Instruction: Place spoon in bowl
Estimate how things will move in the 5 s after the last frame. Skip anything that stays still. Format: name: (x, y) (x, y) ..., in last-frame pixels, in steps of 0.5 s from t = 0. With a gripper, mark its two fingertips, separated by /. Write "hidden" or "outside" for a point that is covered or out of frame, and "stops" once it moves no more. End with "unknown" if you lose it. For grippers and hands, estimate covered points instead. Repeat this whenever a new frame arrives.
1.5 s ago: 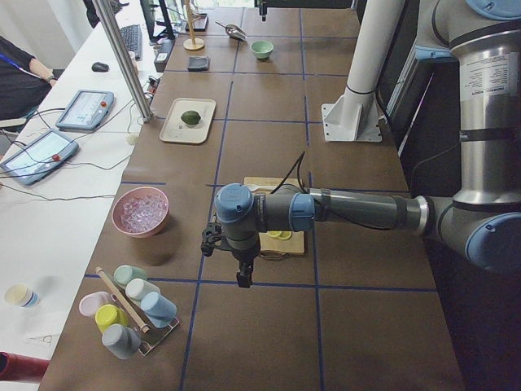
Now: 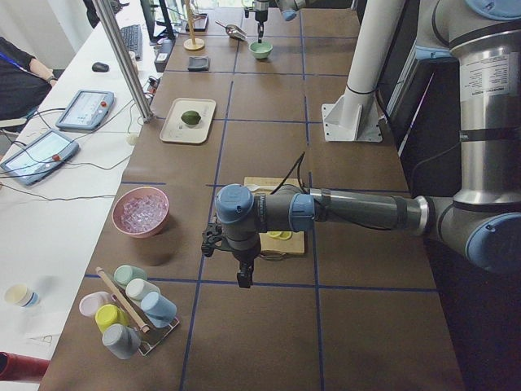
green bowl: (260, 50) (254, 53) (248, 57) (244, 79) (252, 94) (260, 108) (260, 113) stops
robot's left gripper: (250, 284)/(255, 255) (250, 284)/(255, 255) (250, 283)/(255, 255) (249, 284)/(255, 255) (249, 284)/(255, 255) (250, 284)/(255, 256) (250, 284)/(255, 256) (250, 284)/(255, 255) (250, 284)/(255, 256) (247, 280)/(253, 252) (231, 268)/(240, 242)
robot's right gripper: (261, 43)/(261, 43) (257, 44)/(257, 43) (247, 56)/(247, 55) (246, 74)/(246, 74) (256, 92)/(257, 92) (265, 103)/(265, 103) (265, 108)/(265, 108) (262, 107)/(264, 104) (248, 91)/(253, 82) (240, 64)/(241, 54) (242, 30)/(239, 21)

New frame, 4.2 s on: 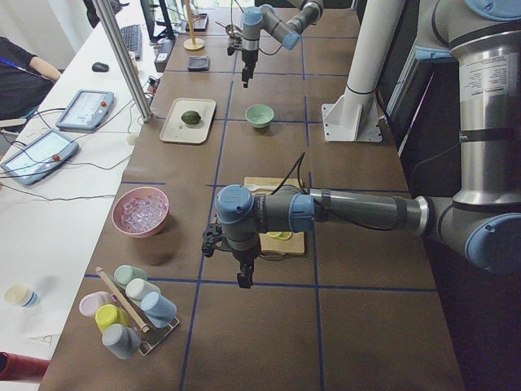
robot's left gripper: (250, 284)/(255, 255) (242, 276)/(249, 249) (226, 262)/(235, 236) (220, 250)/(230, 224) (236, 208)/(243, 185) (249, 195)/(252, 176) (257, 197)/(258, 180) (263, 197)/(264, 180) (266, 196)/(268, 179) (266, 196)/(268, 179) (266, 195)/(268, 184)
robot's right gripper: (244, 83)/(248, 73) (239, 50)/(239, 41) (247, 19)/(242, 11) (267, 3)/outside stops

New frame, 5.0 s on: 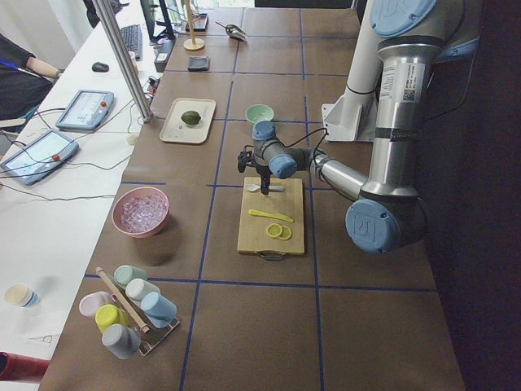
white spoon: (265, 188) (264, 184) (264, 173) (266, 147) (266, 134) (265, 128) (265, 121) hidden hidden hidden (265, 119)
robot's left gripper: (266, 195)/(268, 184) (267, 191)/(268, 188) (263, 177)/(264, 174) (267, 145)/(269, 143) (271, 122)/(272, 120) (265, 117)/(267, 114) (261, 119)/(269, 107) (253, 129)/(261, 116) (239, 161)/(250, 148) (229, 206)/(237, 188) (223, 249)/(232, 227)

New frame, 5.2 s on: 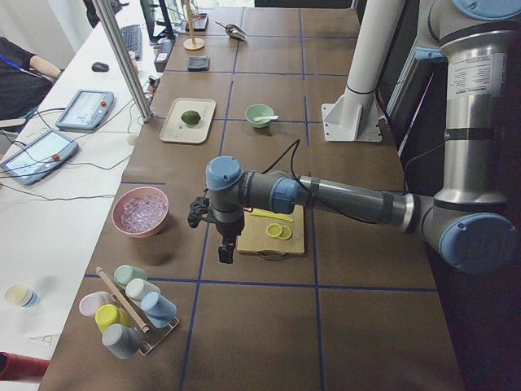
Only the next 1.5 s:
robot's left gripper: (229, 262)/(237, 237) (245, 281)/(248, 252) (248, 282)/(251, 252) (250, 284)/(252, 254)

